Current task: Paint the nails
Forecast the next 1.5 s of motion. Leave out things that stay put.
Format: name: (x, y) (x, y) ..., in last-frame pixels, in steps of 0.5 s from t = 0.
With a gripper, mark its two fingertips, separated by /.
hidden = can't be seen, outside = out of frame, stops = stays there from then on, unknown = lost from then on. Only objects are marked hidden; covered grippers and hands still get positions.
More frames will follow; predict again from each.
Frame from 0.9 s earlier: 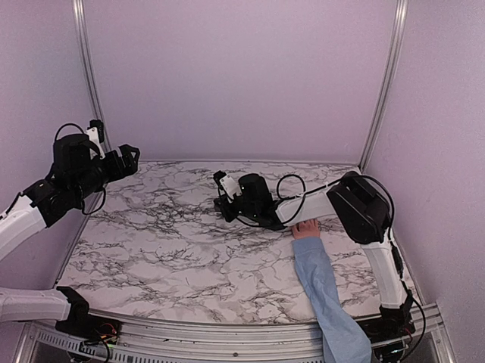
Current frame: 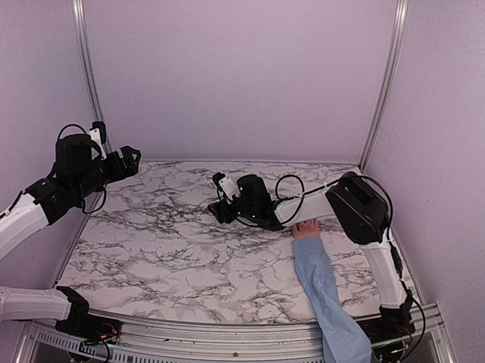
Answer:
robot's left gripper: (112, 162)/(139, 154) (126, 161)/(152, 152) (136, 165)/(162, 155) (136, 203)/(161, 194)
robot's right gripper: (210, 208)/(225, 197) (211, 164)/(236, 152) (282, 152)/(306, 149) (298, 199)/(322, 197)

